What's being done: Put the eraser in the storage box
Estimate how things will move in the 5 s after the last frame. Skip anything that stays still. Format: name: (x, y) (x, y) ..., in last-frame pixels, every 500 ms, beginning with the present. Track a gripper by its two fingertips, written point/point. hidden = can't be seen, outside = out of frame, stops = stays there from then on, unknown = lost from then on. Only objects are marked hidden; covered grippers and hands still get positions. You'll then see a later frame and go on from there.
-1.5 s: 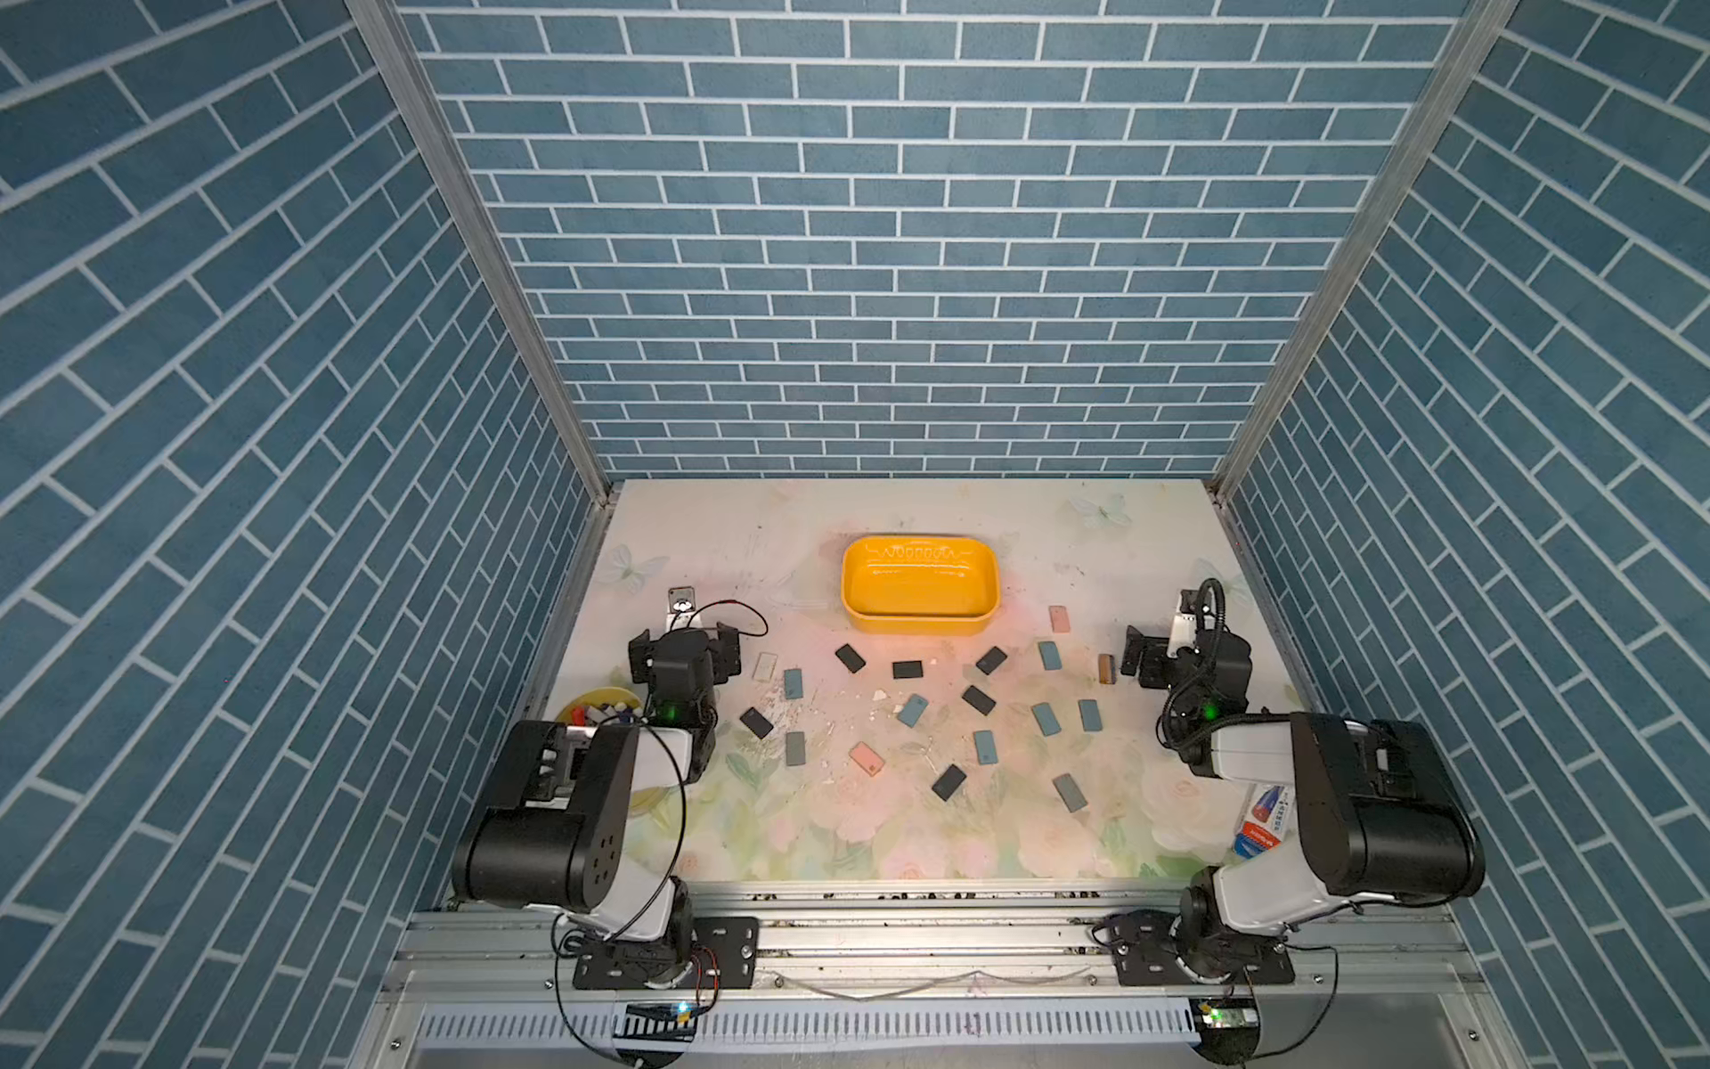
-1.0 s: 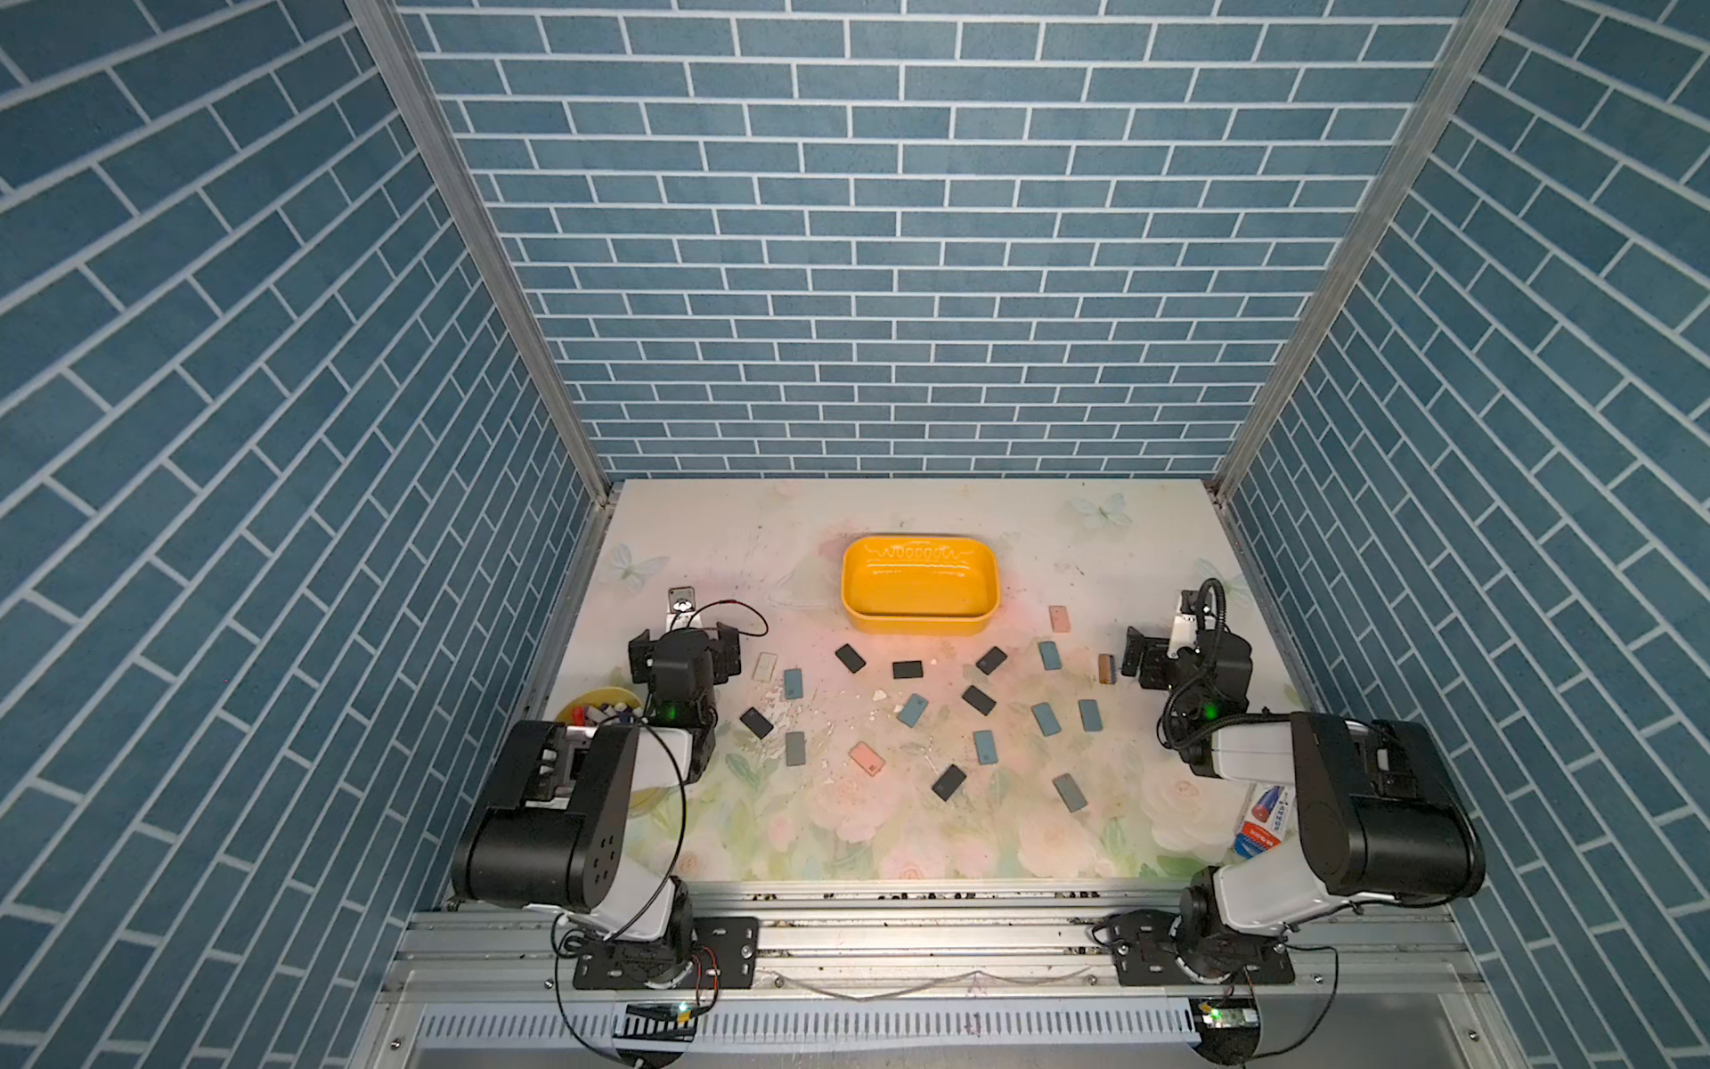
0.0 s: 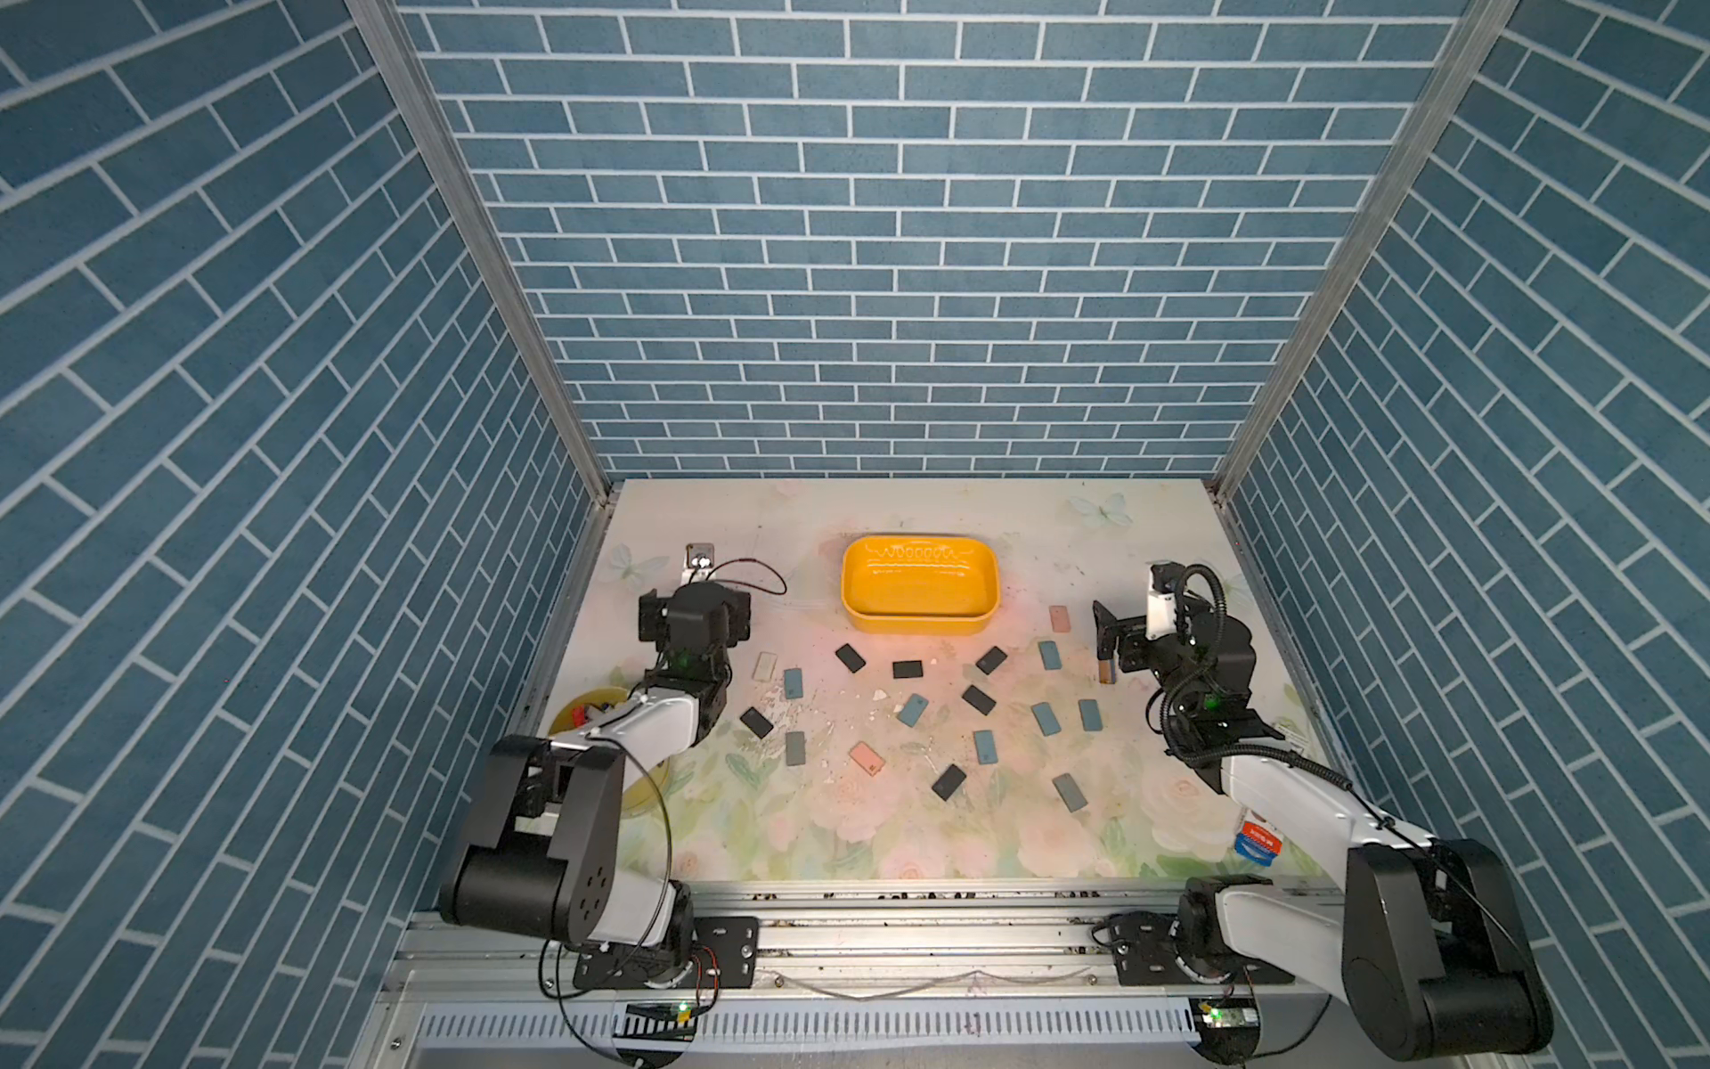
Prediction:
robot's left gripper: (661, 593)/(727, 593) (675, 543)/(751, 533) (682, 605)/(747, 575) (680, 697)/(745, 664) (708, 694)/(777, 680) (731, 679)/(800, 671) stops
robot's right gripper: (1096, 605)/(1161, 594) (1113, 561)/(1170, 574) (1111, 597)/(1167, 622) (1124, 670)/(1188, 694) (1108, 679)/(1161, 694) (1100, 672)/(1138, 681) (1098, 679)/(1122, 684) (1098, 672)/(1110, 675) (1089, 666)/(1101, 668) (1008, 596)/(1020, 596) (959, 579)/(969, 579)

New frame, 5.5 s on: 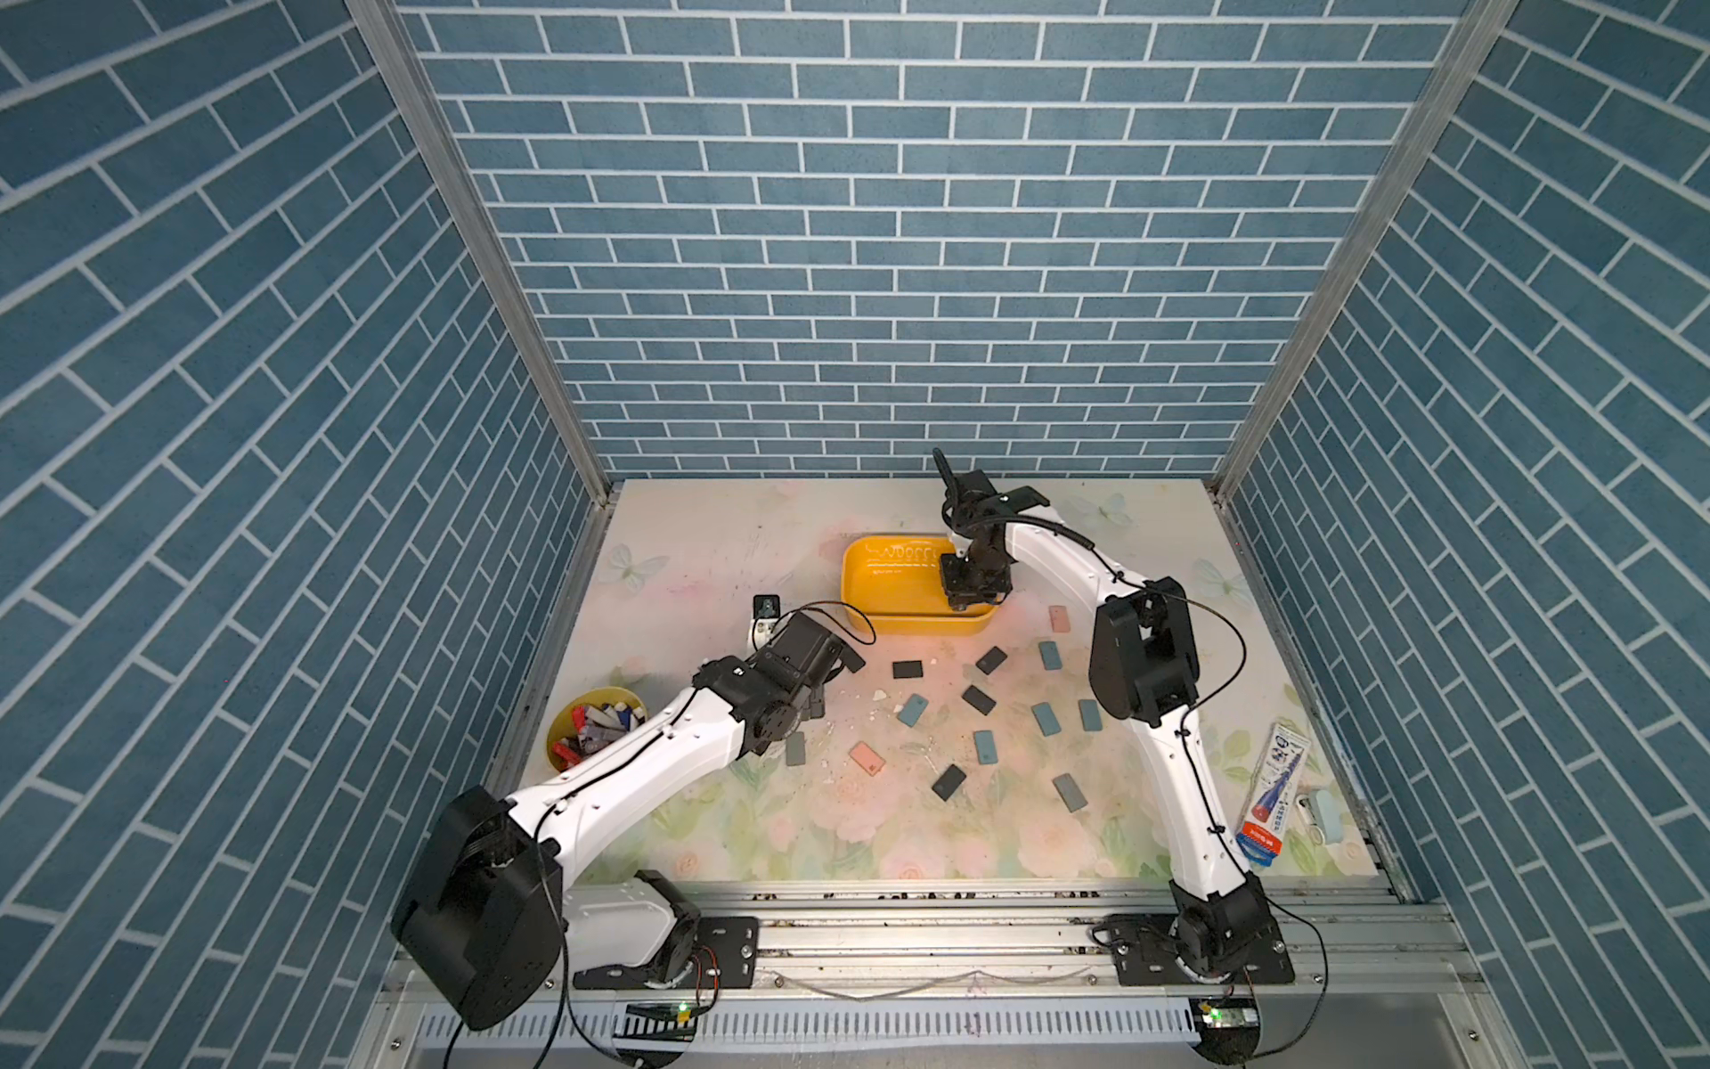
robot's left gripper: (729, 685)/(799, 683) (731, 685)/(800, 684) (730, 687)/(799, 686) (728, 691)/(797, 691) (728, 701)/(797, 703) (745, 731)/(809, 733) (760, 748)/(816, 747) (765, 752)/(816, 751) (770, 758)/(812, 757) (787, 747)/(817, 746) (796, 747)/(817, 746)
robot's right gripper: (951, 601)/(961, 601) (948, 598)/(958, 598) (939, 598)/(967, 598) (936, 578)/(977, 577) (968, 570)/(1020, 567) (1021, 617)/(1079, 611) (1034, 637)/(1092, 632) stops

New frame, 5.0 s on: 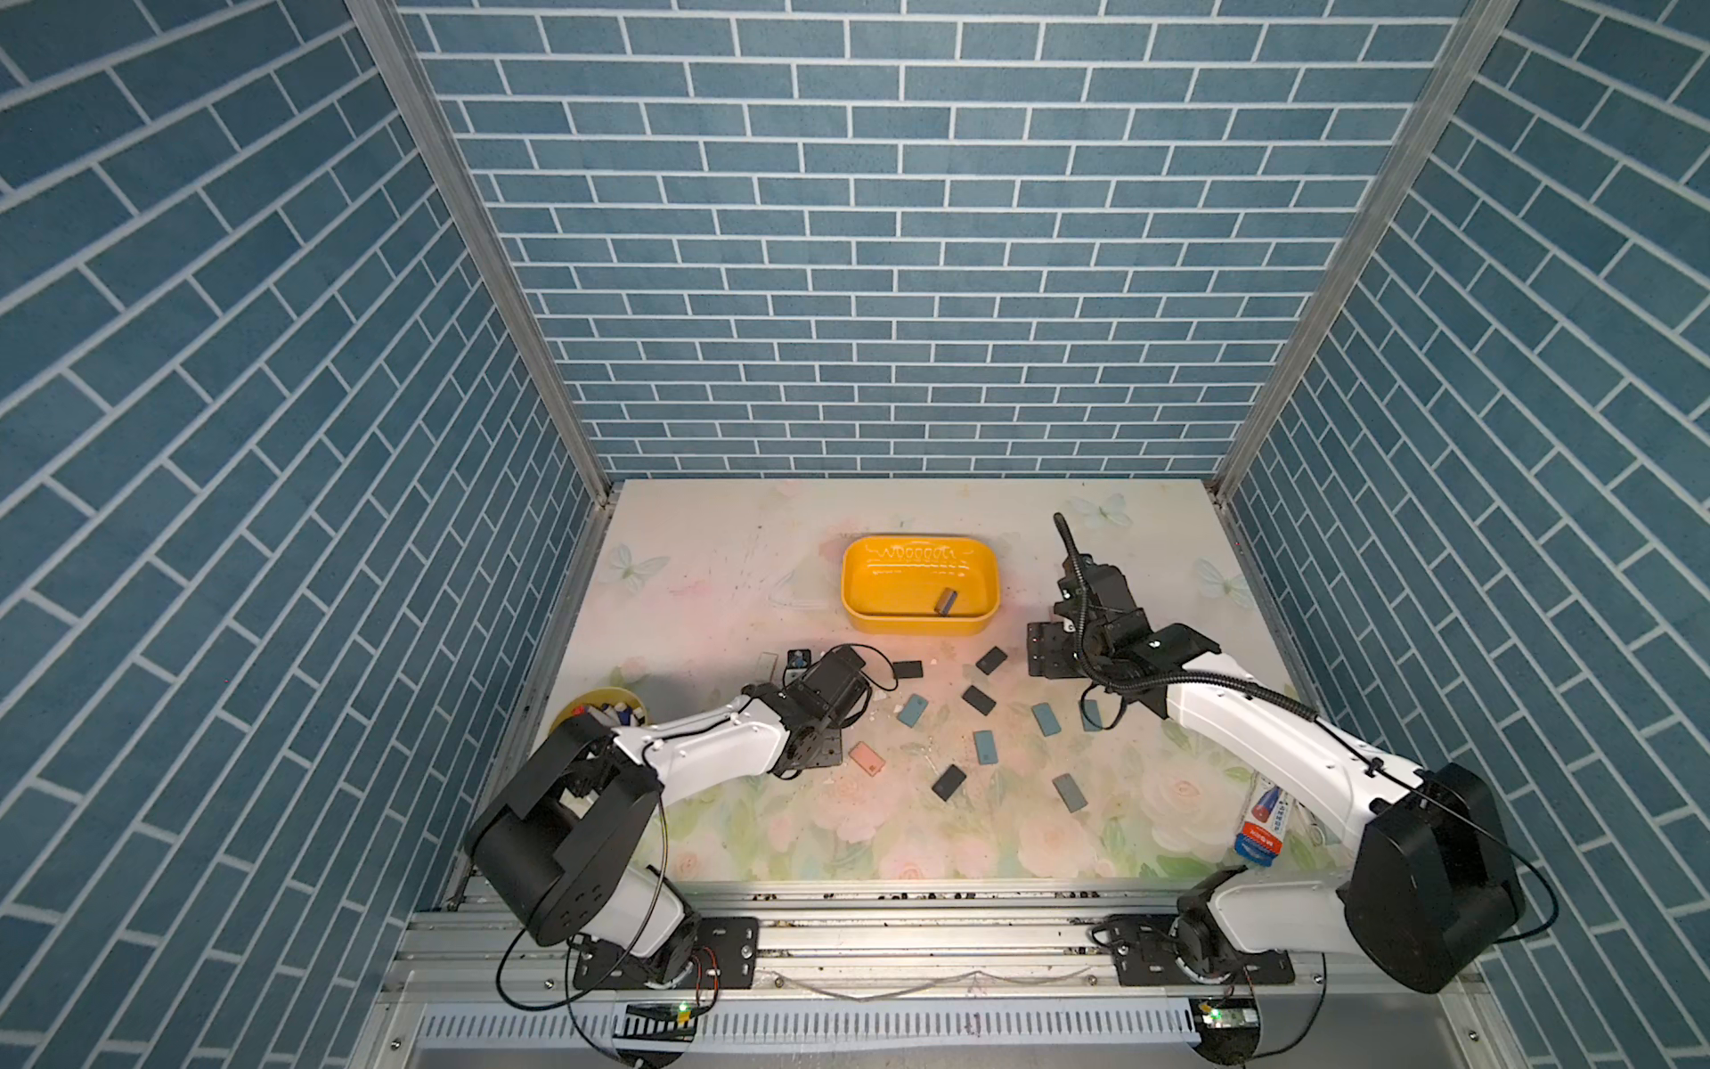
robot's left gripper: (796, 747)/(817, 746) (798, 747)/(812, 747) (799, 743)/(811, 744) (793, 730)/(805, 731) (811, 687)/(823, 688) (837, 658)/(849, 659) (892, 598)/(903, 599) (919, 587)/(929, 589) (911, 591)/(932, 596) (905, 591)/(946, 600) (913, 540)/(974, 550)
robot's right gripper: (1029, 643)/(1083, 642) (1031, 647)/(1085, 646) (1035, 645)/(1092, 645) (1041, 641)/(1099, 643) (1054, 637)/(1114, 641) stops

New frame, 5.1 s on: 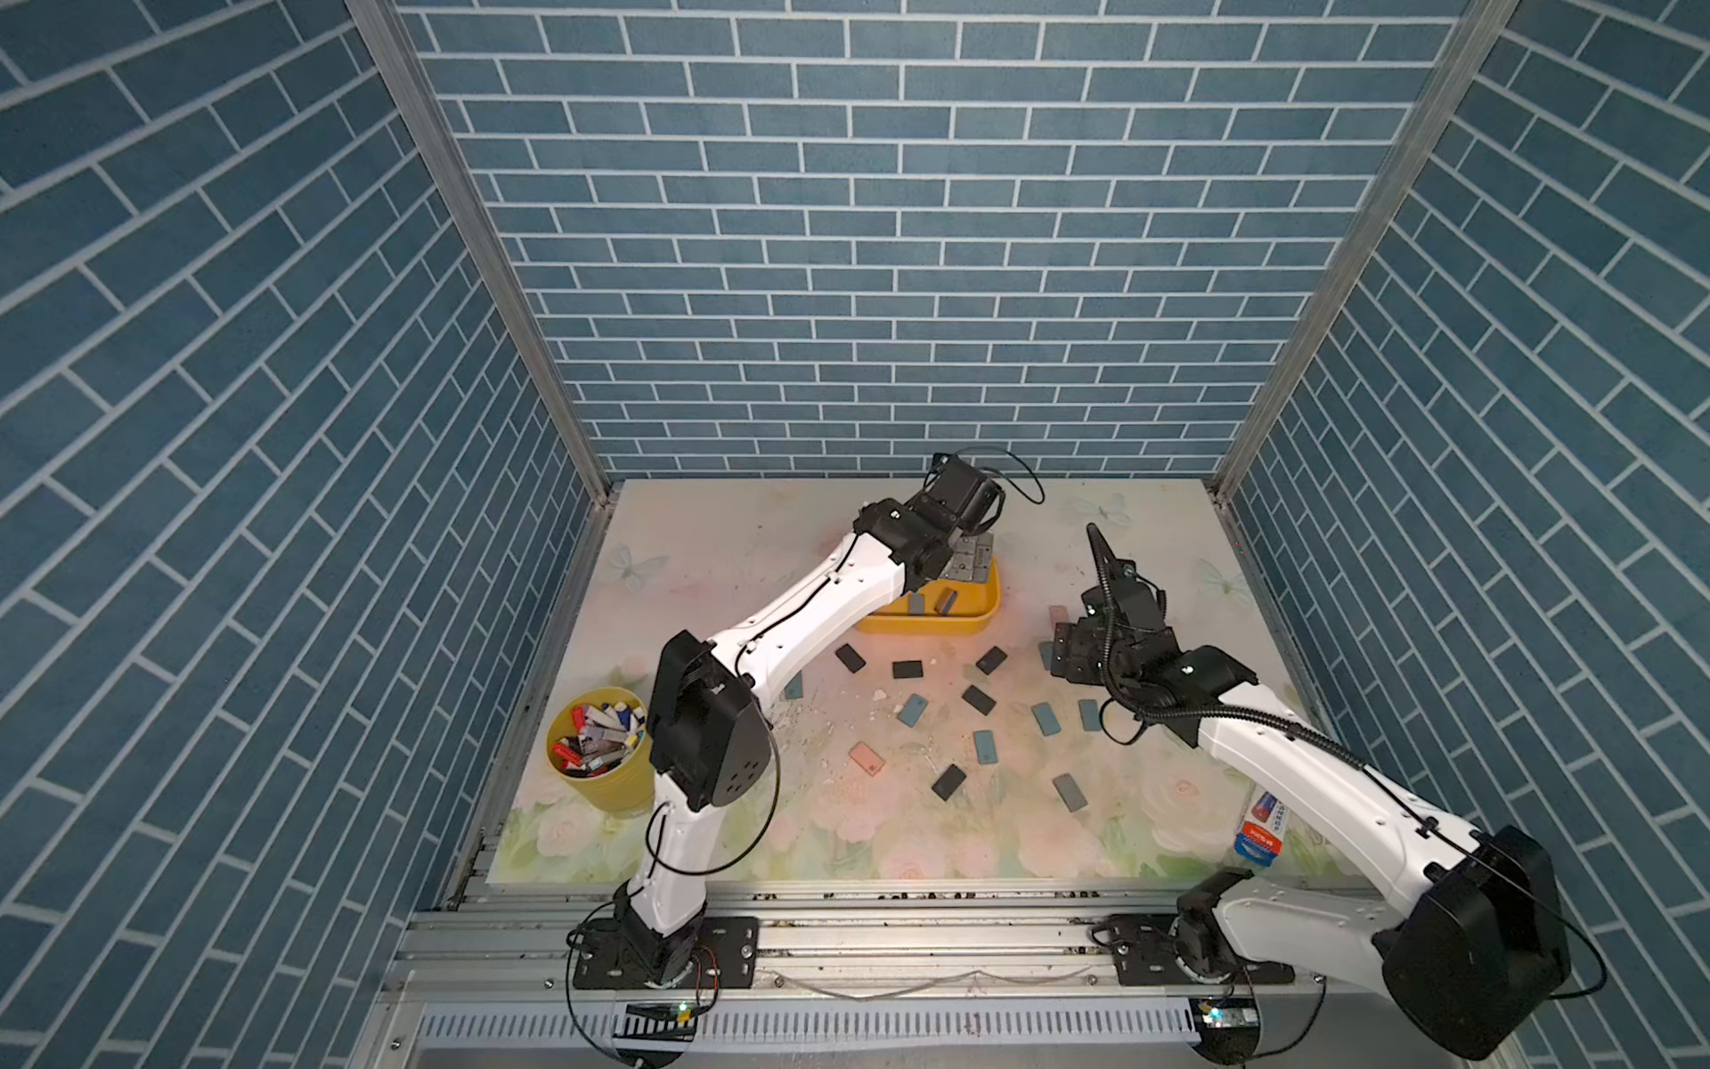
grey eraser: (1069, 791) (1069, 791) (1069, 791) hidden hidden hidden hidden hidden hidden (966, 592) (956, 595)
robot's left gripper: (907, 543)/(972, 553) (834, 615)/(902, 621) (793, 677)/(861, 680) (783, 694)/(851, 698) (783, 697)/(851, 700) (782, 701)/(850, 704) (778, 700)/(846, 704) (765, 708)/(832, 711) (728, 725)/(795, 714) (722, 731)/(784, 710) (725, 734)/(781, 711)
robot's right gripper: (1058, 640)/(1117, 646) (1053, 695)/(1109, 702) (1043, 752)/(1094, 754) (1055, 790)/(1099, 792) (1053, 791)/(1084, 791) (1054, 789)/(1070, 790) (1048, 772)/(1063, 772) (1012, 690)/(1027, 690) (975, 612)/(988, 612) (956, 579)/(968, 580) (945, 594)/(957, 594)

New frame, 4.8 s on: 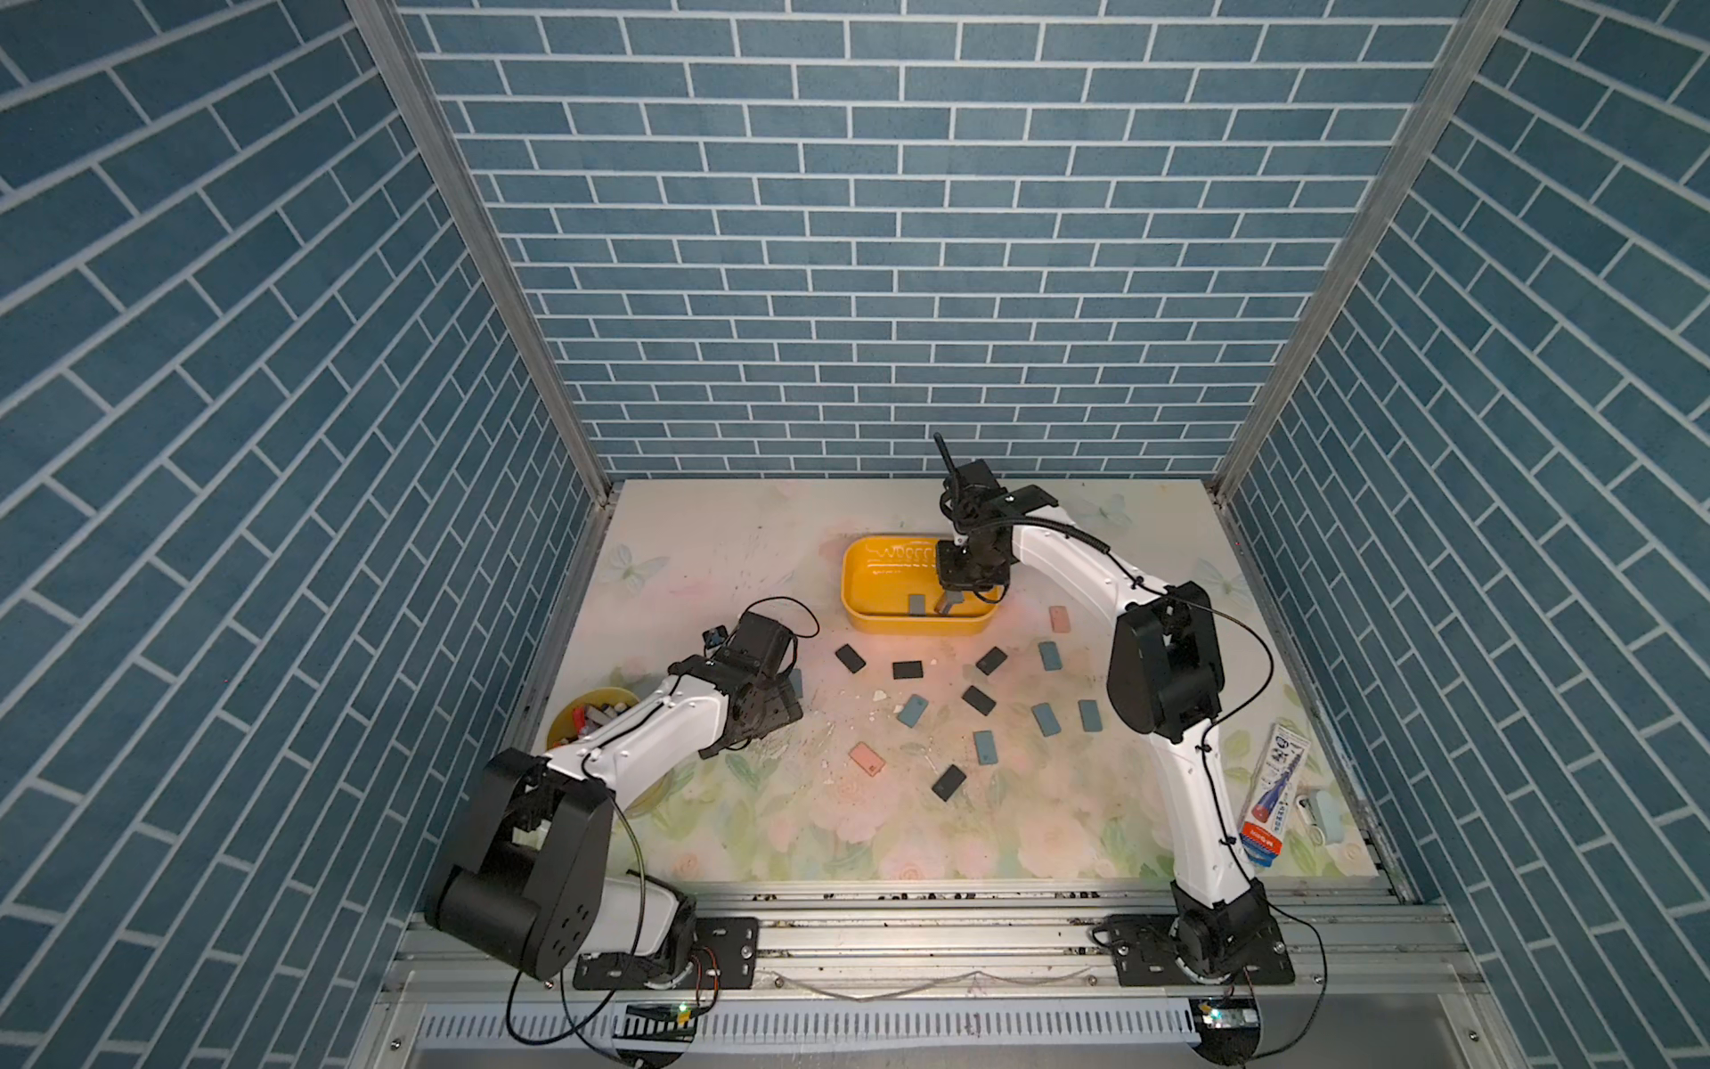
robot's left gripper: (722, 732)/(781, 709) (728, 739)/(780, 716) (734, 739)/(776, 719) (739, 736)/(765, 723) (743, 732)/(757, 725) (744, 731)/(756, 726) (754, 724)/(765, 720) (799, 663)/(811, 660) (858, 622)/(870, 621) (892, 605)/(904, 605) (903, 604)/(914, 605)
robot's right gripper: (944, 585)/(956, 585) (945, 595)/(960, 595) (943, 602)/(982, 600) (958, 591)/(1006, 585) (1002, 645)/(1054, 637) (1050, 688)/(1106, 687) (1067, 702)/(1118, 706) (1069, 709)/(1112, 713) (1073, 715)/(1105, 718) stops

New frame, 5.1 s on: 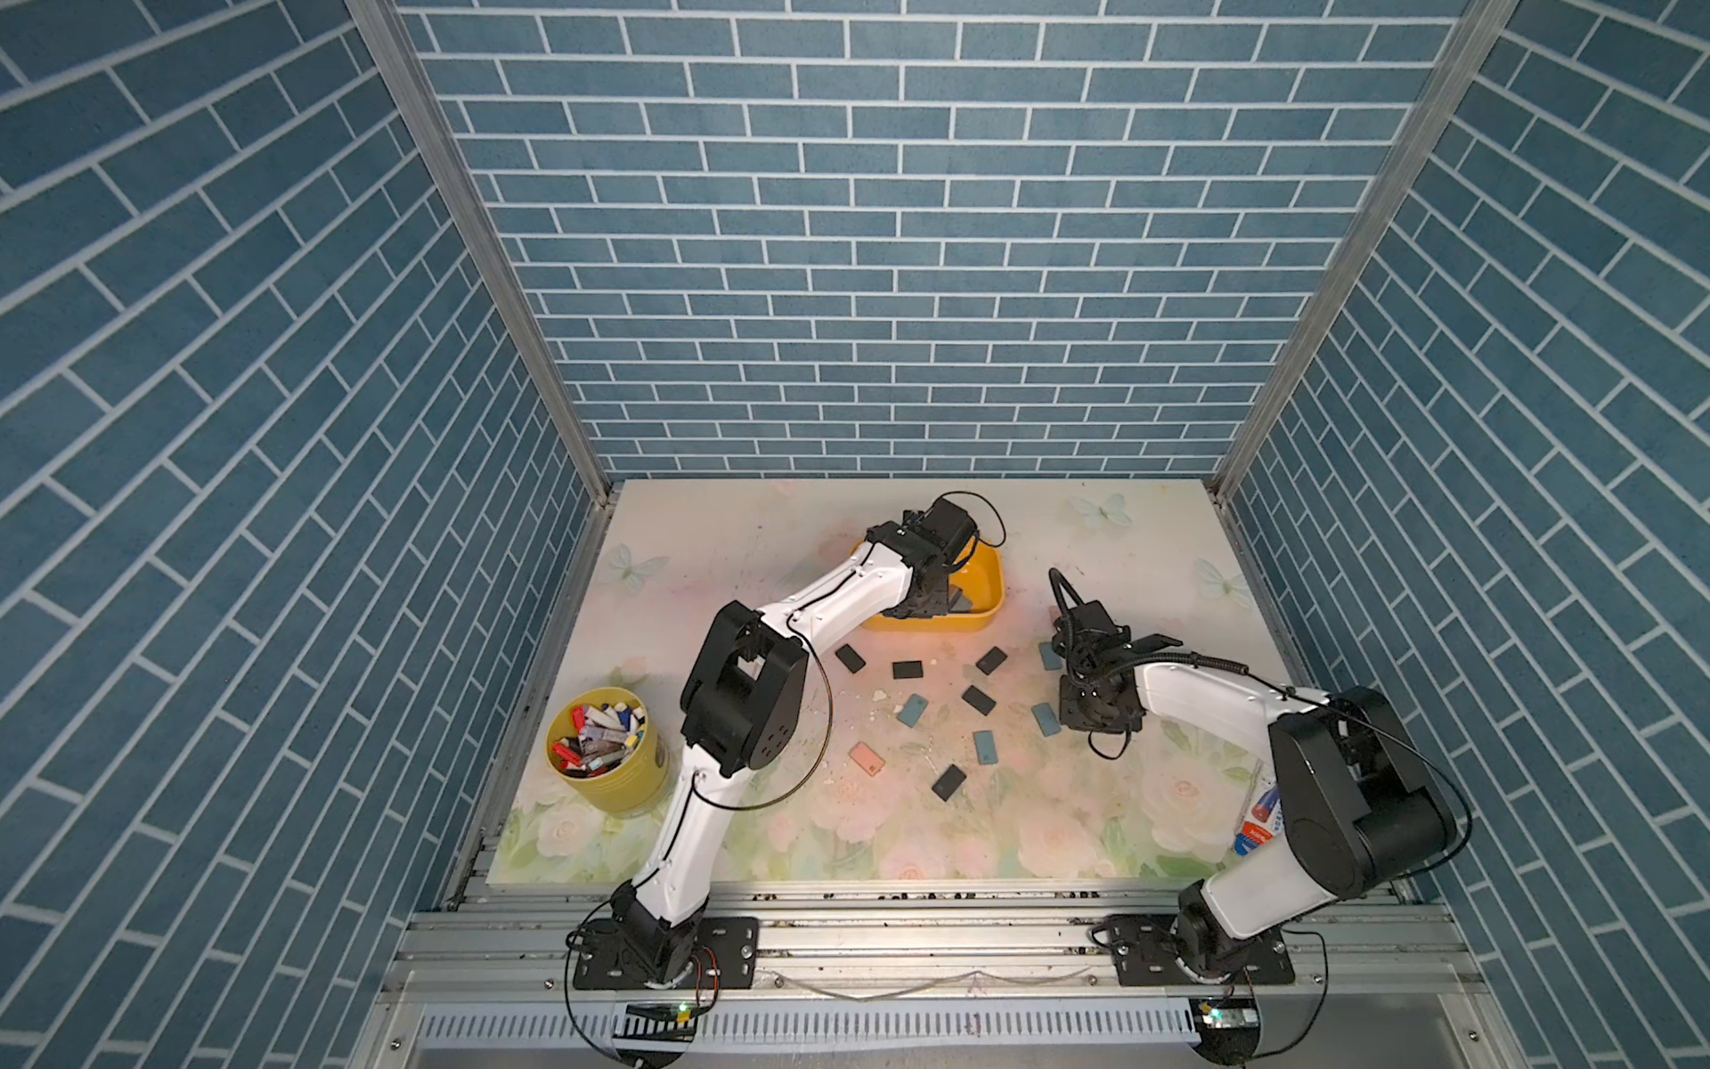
robot's left gripper: (905, 602)/(916, 603) (908, 598)/(920, 598) (904, 583)/(920, 585) (908, 582)/(928, 584) (900, 591)/(928, 594) (891, 596)/(924, 600) (879, 592)/(919, 597) (870, 592)/(912, 598) (837, 620)/(883, 624) (812, 674)/(859, 674) (808, 715)/(855, 712)
robot's right gripper: (1080, 717)/(1095, 719) (1081, 717)/(1094, 718) (1082, 717)/(1094, 718) (1081, 716)/(1092, 718) (1079, 713)/(1090, 715) (1078, 713)/(1104, 716) (1080, 716)/(1100, 720) (1080, 717)/(1095, 720) (1079, 712)/(1092, 715) (1043, 645)/(1057, 647) (983, 574)/(995, 576)

